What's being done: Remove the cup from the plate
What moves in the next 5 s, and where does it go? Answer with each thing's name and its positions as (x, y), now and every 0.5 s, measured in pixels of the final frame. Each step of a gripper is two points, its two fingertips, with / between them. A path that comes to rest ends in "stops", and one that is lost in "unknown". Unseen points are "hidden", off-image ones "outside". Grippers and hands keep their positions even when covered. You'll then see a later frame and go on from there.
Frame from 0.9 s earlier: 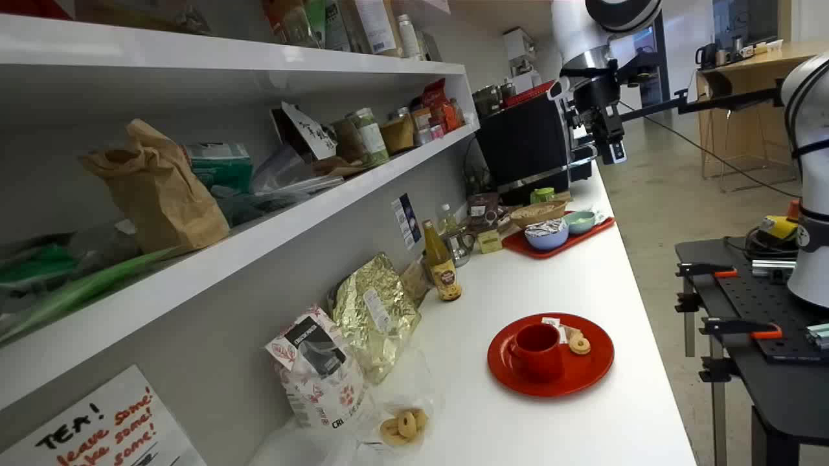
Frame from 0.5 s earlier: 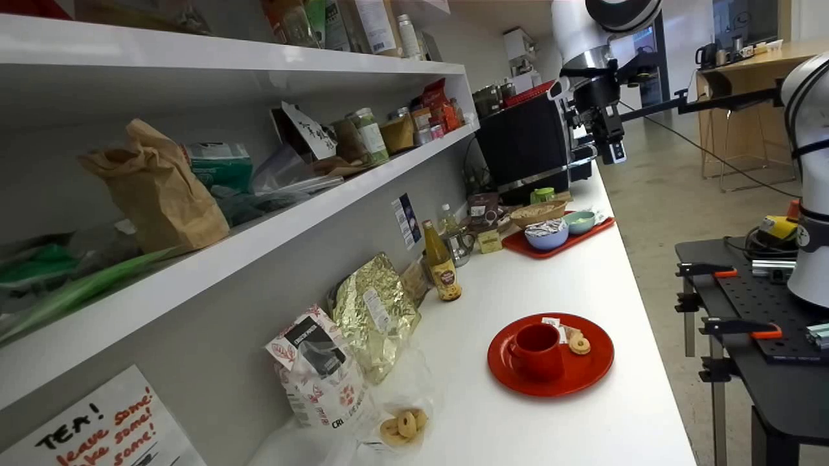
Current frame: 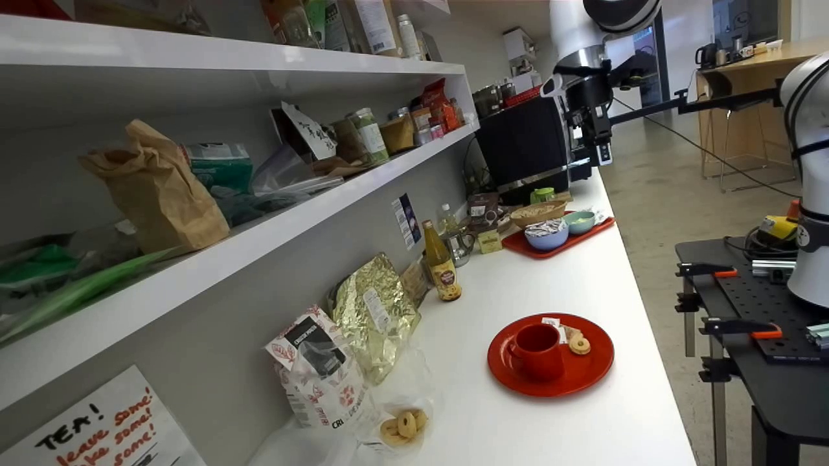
red cup: (539, 352) (539, 352) (539, 352) (539, 352) (539, 352) (539, 352) (539, 352) (536, 350) (532, 344) (528, 333) (516, 307)
gripper: (596, 166)/(605, 165) (548, 191)/(551, 199) (531, 245)/(532, 265) (535, 272)/(533, 296) (536, 274)/(528, 296) (533, 286)/(522, 306) (536, 312)/(528, 334) (538, 324)/(534, 339) (540, 331)/(540, 333) (538, 323)/(537, 324) (525, 299)/(525, 300)

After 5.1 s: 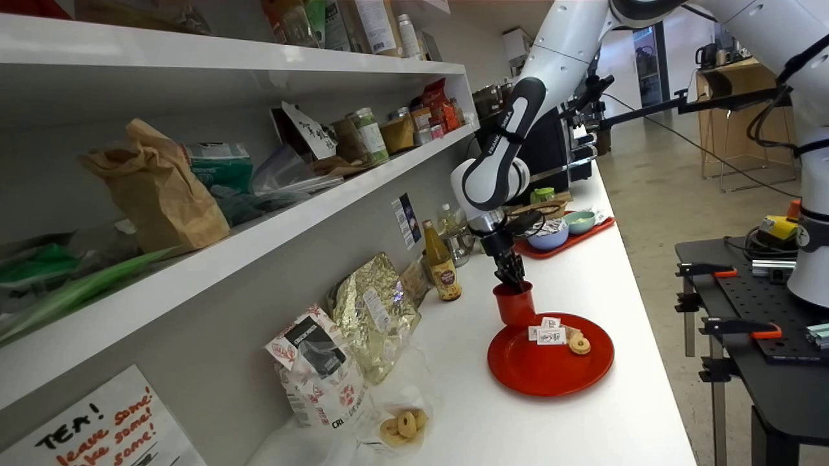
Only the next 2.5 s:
red cup: (514, 303) (524, 300) (530, 295) (536, 294) (541, 295) (544, 295)
gripper: (525, 297)/(524, 298) (534, 293)/(533, 294) (541, 288)/(540, 289) (545, 284)/(544, 285) (555, 284)/(554, 285) (557, 285)/(553, 290)

